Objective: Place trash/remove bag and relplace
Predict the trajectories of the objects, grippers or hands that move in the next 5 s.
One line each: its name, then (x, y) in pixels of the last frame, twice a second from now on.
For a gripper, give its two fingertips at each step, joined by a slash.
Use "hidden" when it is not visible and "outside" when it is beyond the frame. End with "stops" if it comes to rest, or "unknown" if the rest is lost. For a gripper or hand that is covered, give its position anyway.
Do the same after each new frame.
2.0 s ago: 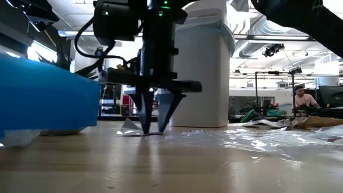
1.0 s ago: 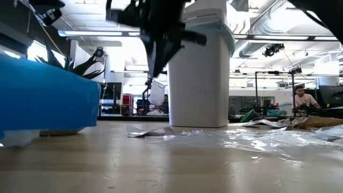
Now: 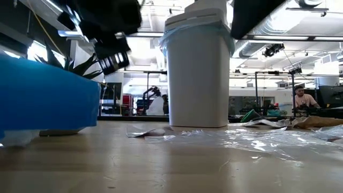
crumpled paper scrap: (149, 132) (149, 132) (149, 132) (149, 132) (149, 132) (151, 128) (155, 124) (154, 122) (151, 116) hidden hidden
robot's left gripper: (130, 50)/(126, 33) (133, 95)/(133, 84) (121, 99)/(119, 88) (120, 124)/(119, 119) (126, 123)/(125, 119) (129, 124)/(129, 120) (131, 139)/(130, 135) (132, 138)/(132, 137) (137, 85)/(137, 83) outside outside
robot's right gripper: (234, 41)/(234, 41) (217, 72)/(225, 72) (190, 76)/(206, 76) (164, 128)/(183, 131) (171, 121)/(186, 130) (161, 117)/(173, 128) (162, 122)/(175, 133) (166, 123)/(166, 124) (161, 102)/(161, 102) (176, 1)/(176, 1) outside

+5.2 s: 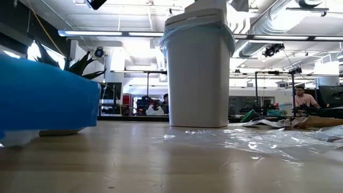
clear plastic wrapper: (241, 145) (241, 145) (241, 145) (241, 145) (241, 145) (241, 145) (241, 145) (239, 143) (215, 132) (190, 10) hidden
robot's left gripper: outside outside outside outside (163, 99)/(158, 95) (191, 110)/(184, 107) (187, 133)/(180, 133) (185, 152)/(184, 153) (181, 130)/(181, 130) (185, 13)/(185, 13) outside
robot's right gripper: outside (207, 2)/(208, 2) outside outside outside outside outside outside outside outside outside

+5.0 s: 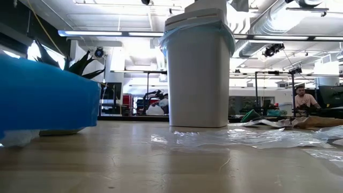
translucent plastic bag: (255, 137) (255, 137) (255, 137) (255, 137) (255, 137) (255, 137) (255, 137) (255, 137) (255, 137) (252, 121) (232, 71)
robot's left gripper: outside outside (179, 14)/(179, 14) (178, 25)/(178, 24) (177, 4)/outside outside outside outside outside outside outside
robot's right gripper: outside outside/(206, 1) outside outside outside (235, 34)/(243, 47) (248, 75)/(256, 82) (245, 102)/(254, 106) (240, 140)/(250, 140) (237, 113)/(237, 113) (227, 63)/(227, 63)

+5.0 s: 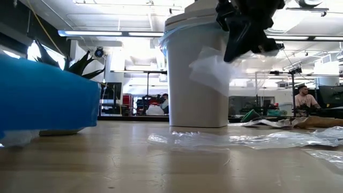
translucent plastic bag: (232, 71) (229, 98) (229, 101) (228, 101) (238, 137) stops
robot's right gripper: (227, 63)/(227, 63) (226, 84)/(227, 85) (224, 86)/(226, 87) (222, 85)/(224, 87) (224, 86)/(225, 86) (258, 93)/(261, 95) (253, 139)/(259, 138) (259, 149)/(259, 149) (269, 113)/(269, 113) (263, 123)/(277, 121) (258, 152)/(272, 149)

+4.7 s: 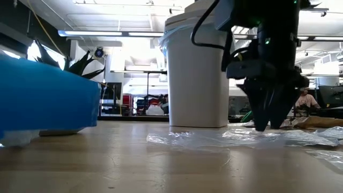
clear plastic bag: (292, 139) (292, 139) (284, 121) (273, 100) hidden hidden hidden hidden hidden hidden hidden
robot's left gripper: outside outside outside outside outside outside outside outside outside outside (190, 99)/(188, 94)
robot's right gripper: (258, 131)/(273, 129) (263, 153)/(270, 151) (270, 135)/(270, 135) (232, 72)/(232, 72) outside outside (204, 27)/(205, 27) (195, 23)/(205, 26) outside outside outside

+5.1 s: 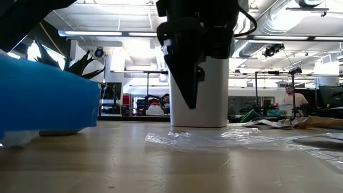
translucent plastic bag: (238, 137) (238, 137) (238, 137) (238, 137) (233, 126) (221, 103) (204, 98) (189, 119) stops
robot's left gripper: (190, 106)/(187, 101) (217, 103)/(216, 101) (210, 123)/(209, 123) (207, 144)/(207, 145) (206, 138)/(206, 138) (197, 82)/(197, 82) (176, 86)/(176, 86) (174, 104)/(174, 104) (177, 103)/(176, 102) (175, 103)/(175, 102) (174, 95)/(174, 95)

